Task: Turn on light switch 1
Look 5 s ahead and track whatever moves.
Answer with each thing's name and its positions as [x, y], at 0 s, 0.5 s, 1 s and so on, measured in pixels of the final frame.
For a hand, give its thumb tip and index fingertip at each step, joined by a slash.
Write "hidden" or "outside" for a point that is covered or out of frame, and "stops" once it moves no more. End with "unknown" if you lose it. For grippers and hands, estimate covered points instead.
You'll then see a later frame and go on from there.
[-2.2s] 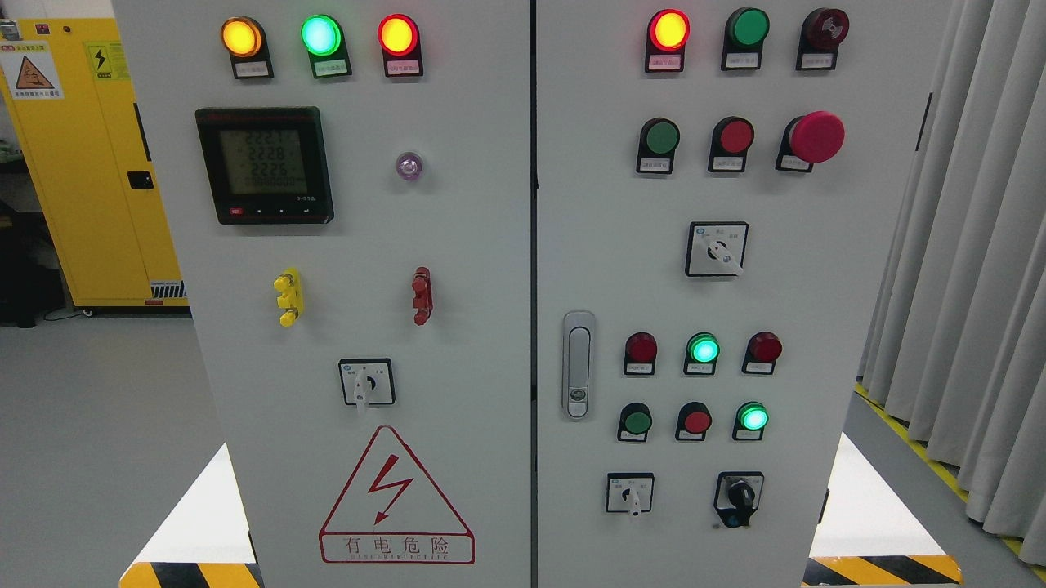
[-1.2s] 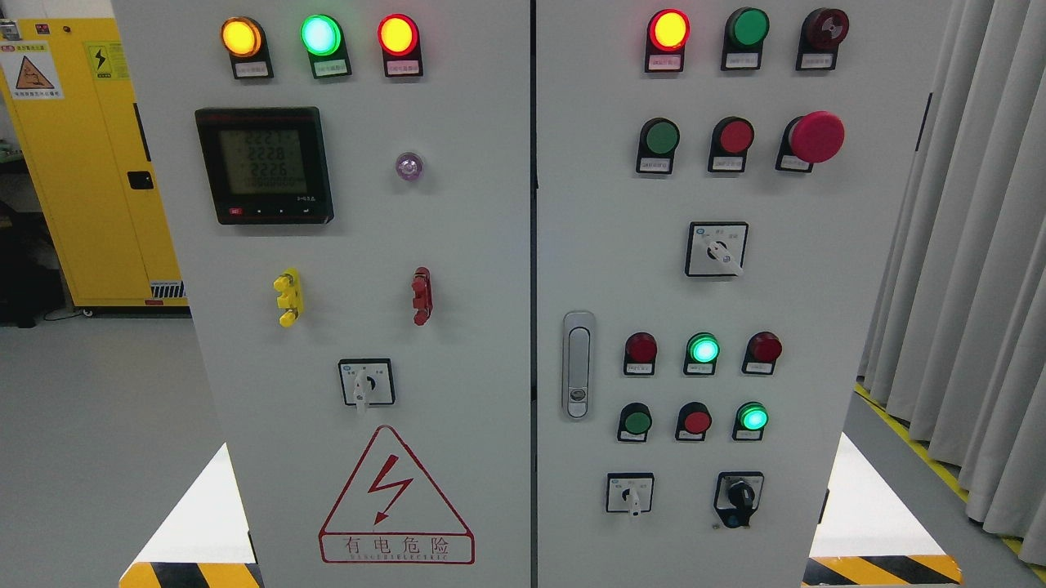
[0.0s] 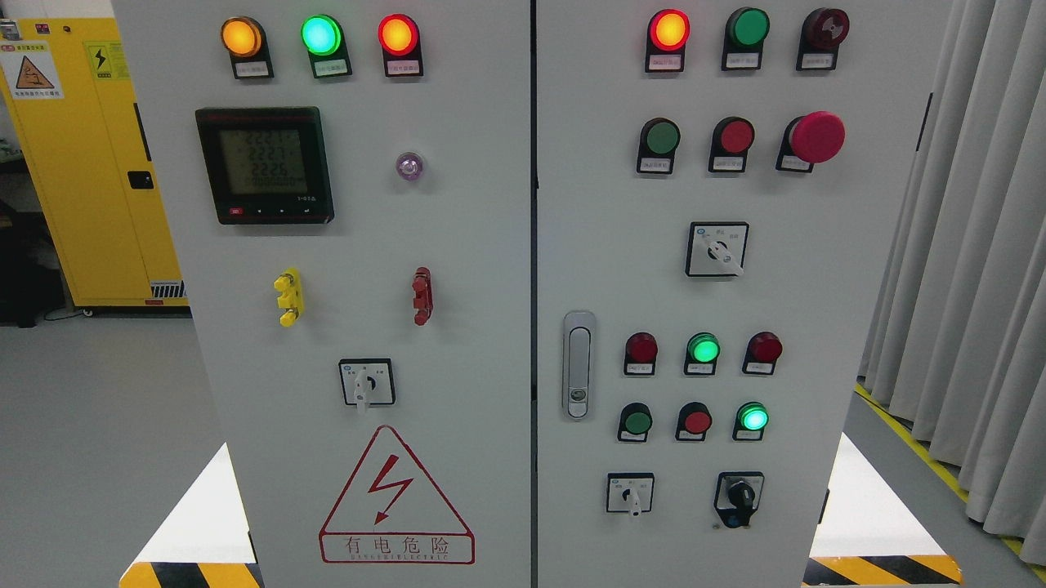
robot hand: outside outside outside outside outside outside [369, 513]/[356, 523] [370, 482]/[357, 494] [374, 455]/[359, 468] [377, 440]/[358, 453] [374, 426]/[354, 440]

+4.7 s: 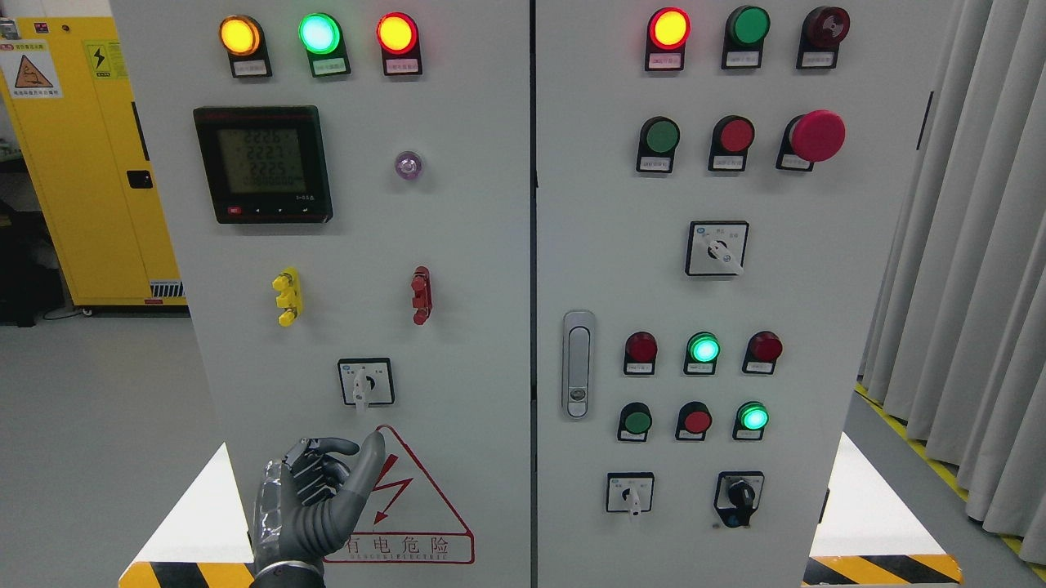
robot hand: [376, 434]/[356, 448] [373, 420]/[353, 435] [371, 410]/[352, 425] [368, 403]/[351, 418] [367, 398]/[352, 414] [369, 395]/[353, 412] [373, 392]/[355, 408] [374, 388]/[356, 404] stops

